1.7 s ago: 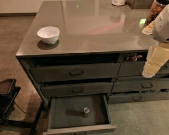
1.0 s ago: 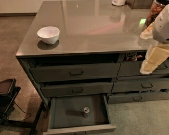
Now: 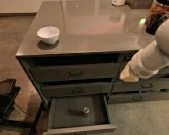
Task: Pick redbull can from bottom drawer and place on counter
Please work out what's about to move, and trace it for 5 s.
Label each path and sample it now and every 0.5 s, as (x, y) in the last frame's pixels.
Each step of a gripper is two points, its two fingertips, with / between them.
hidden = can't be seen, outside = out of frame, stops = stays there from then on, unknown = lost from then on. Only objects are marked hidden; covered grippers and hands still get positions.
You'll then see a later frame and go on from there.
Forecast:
robot gripper: (121, 78)/(123, 73) (114, 85)/(116, 81) (111, 90)/(114, 86) (108, 101)/(110, 96) (106, 103)/(108, 99) (105, 102)/(107, 99) (104, 104)/(105, 100) (102, 106)/(103, 103) (101, 109)/(102, 106) (100, 110)/(102, 107) (99, 110)/(100, 108)

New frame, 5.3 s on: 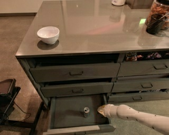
robot gripper: (98, 110)/(99, 108) (96, 112)/(97, 109) (94, 115)/(96, 108) (93, 117)/(96, 106) (91, 118)/(94, 106) (88, 118)/(92, 106) (86, 118)/(90, 107) (84, 118)/(87, 106) (83, 116)/(86, 106) (82, 114)/(85, 106) (82, 114)/(84, 107)

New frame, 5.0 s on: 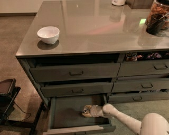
silver Red Bull can: (86, 112) (87, 112) (89, 110) (92, 106) (93, 105) (97, 98) (98, 94) (99, 89) (100, 83) (108, 68) (117, 45)
robot gripper: (82, 114)/(84, 107) (83, 113)/(85, 106) (85, 112)/(86, 104) (87, 108)/(88, 100) (88, 106)/(89, 99) (92, 99)/(93, 92) (93, 95)/(94, 87) (94, 89)/(95, 81) (95, 84)/(96, 76) (101, 67)/(103, 60) (109, 44)/(111, 35)

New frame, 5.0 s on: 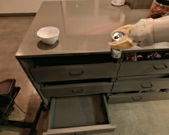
silver Red Bull can: (117, 45) (116, 42) (113, 35) (107, 23) (105, 19) (103, 19) (102, 23) (103, 27) (103, 29) (103, 30) (103, 31)
robot gripper: (109, 44)/(111, 35) (108, 41)/(110, 32) (105, 33)/(108, 25) (100, 21)/(103, 13) (97, 15)/(101, 9) (97, 14)/(100, 9) (96, 17)/(100, 12) (97, 20)/(101, 16) (97, 22)/(101, 18) (97, 23)/(101, 19) (97, 25)/(100, 20)

